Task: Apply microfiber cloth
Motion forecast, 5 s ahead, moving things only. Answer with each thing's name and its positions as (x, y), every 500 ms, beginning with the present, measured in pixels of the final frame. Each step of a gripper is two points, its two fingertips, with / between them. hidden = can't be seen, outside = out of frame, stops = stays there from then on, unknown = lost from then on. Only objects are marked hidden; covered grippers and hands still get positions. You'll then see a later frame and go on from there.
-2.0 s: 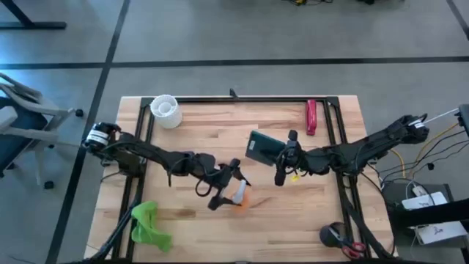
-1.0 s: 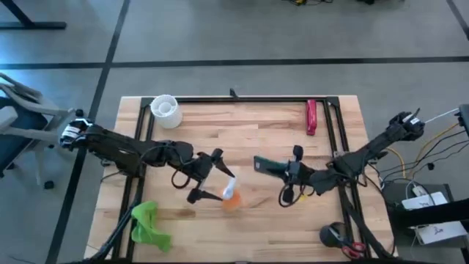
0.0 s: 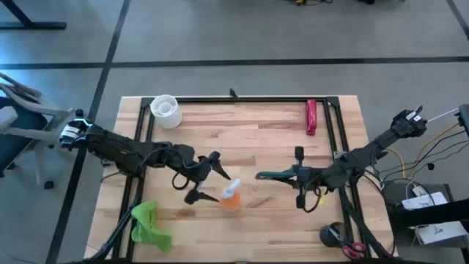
dark teal tablet: (277, 176) (270, 169) (271, 158) (272, 148) (272, 149) (271, 154) (268, 157) (269, 156) (267, 155) (267, 155) (267, 160)
orange spray bottle: (231, 197) (231, 197) (232, 197) (232, 197) (232, 197) (232, 197) (232, 197) (233, 195) (236, 191) (231, 188) (228, 185)
left gripper: (232, 180)/(219, 202) (229, 182)/(218, 202) (235, 182)/(224, 203) (241, 181)/(230, 204) (244, 181)/(233, 203) (245, 181)/(234, 202) (244, 181)/(234, 202) (243, 182)/(234, 201) (238, 184)/(235, 196) (237, 176)/(233, 193) (237, 168)/(231, 190)
right gripper: (272, 178)/(272, 175) (269, 164)/(269, 168) (268, 157)/(270, 158) (267, 150)/(270, 149) (267, 151)/(271, 150) (267, 156)/(271, 154) (266, 160)/(270, 159) (266, 159)/(269, 158) stops

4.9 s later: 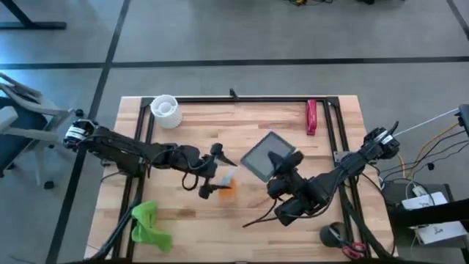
dark teal tablet: (267, 156) (267, 175) (267, 195) (266, 205) (264, 209) (263, 213) (262, 212) (260, 210) (259, 207) (258, 206) (253, 203)
orange spray bottle: (228, 186) (228, 181) (228, 176) (230, 168) (233, 160) (236, 153) stops
green microfiber cloth: (149, 227) (149, 227) (149, 227) (149, 227) (149, 227) (149, 227) (149, 227) (150, 227) (151, 226) (163, 220) (196, 210)
left gripper: (238, 166)/(233, 188) (230, 175)/(225, 198) (222, 184)/(217, 207) (222, 182)/(218, 204) (226, 172)/(226, 191) (224, 171)/(226, 188) (194, 205)/(191, 223) (160, 228)/(153, 242) (157, 223)/(152, 235) (165, 221)/(164, 225) (194, 216)/(196, 220)
right gripper: (268, 153)/(270, 156) (265, 174)/(267, 175) (262, 195)/(264, 193) (259, 206)/(261, 203) (258, 210)/(259, 207) (256, 213)/(258, 210) (256, 213)/(258, 210) (255, 210)/(256, 207) (254, 207)/(255, 204) (252, 206)/(254, 203) (247, 203)/(248, 200)

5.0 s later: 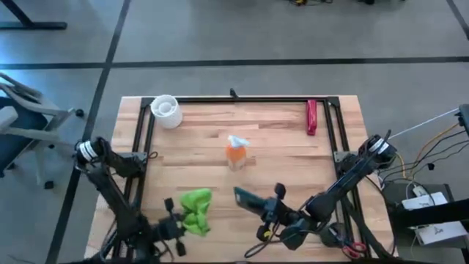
dark teal tablet: (253, 203) (251, 198) (250, 193) (248, 194) (246, 197) (244, 199) (240, 201) (237, 201) (236, 199) (235, 196) (233, 201)
green microfiber cloth: (196, 210) (214, 208) (232, 206) (240, 205) (243, 204) (241, 207) (234, 211) (231, 211) (227, 208) (225, 208) (233, 221)
left gripper: (194, 216)/(196, 220) (214, 212)/(216, 215) (234, 207)/(235, 210) (244, 205)/(246, 208) (248, 205)/(249, 208) (245, 208)/(245, 210) (237, 211)/(238, 214) (234, 211)/(235, 214) (230, 209)/(230, 212) (228, 210)/(229, 213) (237, 223)/(237, 226)
right gripper: (247, 203)/(248, 200) (246, 199)/(248, 196) (245, 195)/(247, 192) (244, 195)/(246, 192) (242, 198)/(245, 195) (241, 200)/(243, 197) (238, 203)/(240, 200) (237, 202)/(239, 199) (237, 202)/(239, 198) (237, 200)/(238, 196) (235, 204)/(237, 200)

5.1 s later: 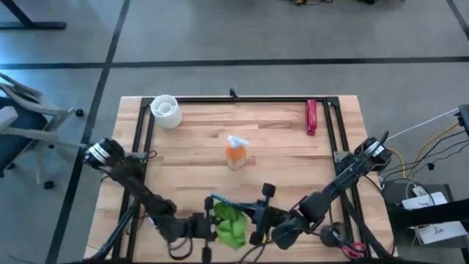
dark teal tablet: (234, 206) (240, 215) (244, 211) (245, 208) (245, 205) (243, 204) (240, 198) (239, 194) stops
green microfiber cloth: (230, 224) (200, 217) (202, 211) (202, 209) (201, 210) (201, 210) (201, 210) (201, 209) (204, 210) (210, 211) (212, 216)
left gripper: (232, 227)/(232, 230) (203, 217)/(202, 220) (205, 209)/(204, 212) (204, 206)/(204, 209) (203, 206)/(203, 209) (203, 206)/(203, 209) (203, 206)/(203, 209) (203, 206)/(203, 209) (206, 207)/(206, 210) (212, 211)/(212, 214) (215, 216)/(215, 219)
right gripper: (235, 208)/(237, 204) (240, 213)/(241, 216) (242, 208)/(244, 212) (243, 206)/(245, 210) (242, 204)/(244, 208) (241, 202)/(242, 207) (240, 201)/(239, 211) (236, 206)/(235, 218) (233, 213)/(234, 224) (232, 216)/(230, 226) (223, 217)/(220, 225)

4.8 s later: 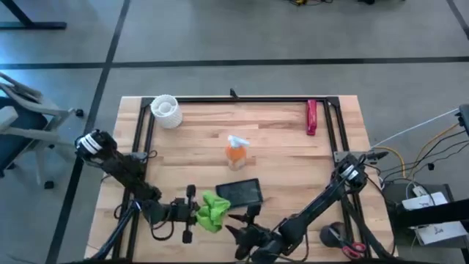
green microfiber cloth: (212, 212) (213, 223) (215, 225) (248, 199) (239, 196) (231, 193) (224, 189) (228, 187) (246, 186) (258, 187) (259, 192)
left gripper: (214, 213)/(214, 216) (216, 221)/(215, 224) (217, 211)/(212, 231) (213, 194)/(215, 208) (217, 195)/(219, 207) (221, 196)/(222, 207) stops
right gripper: (228, 215)/(225, 225) (215, 219)/(213, 224) (218, 221)/(218, 224) (246, 200)/(245, 203) (238, 198)/(237, 201) (230, 196)/(229, 199) (223, 192)/(221, 195) (225, 189)/(224, 192) (243, 188)/(242, 191) (254, 189)/(253, 192) (256, 193)/(254, 196)

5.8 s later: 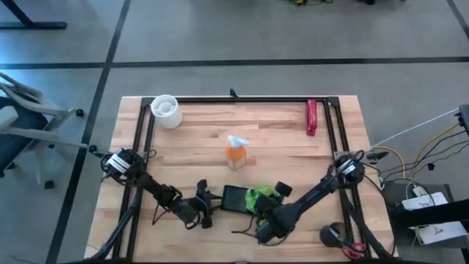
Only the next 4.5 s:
green microfiber cloth: (261, 199) (255, 201) (249, 203) (243, 205) (262, 212) (262, 214) (254, 213) (235, 210) (230, 205) (261, 205)
right gripper: (258, 199)/(256, 202) (254, 202)/(252, 205) (249, 204)/(248, 207) (245, 206)/(243, 209) (260, 212)/(259, 215) (261, 212)/(259, 215) (254, 213)/(252, 216) (236, 208)/(234, 211) (231, 204)/(229, 207) (259, 205)/(257, 208)

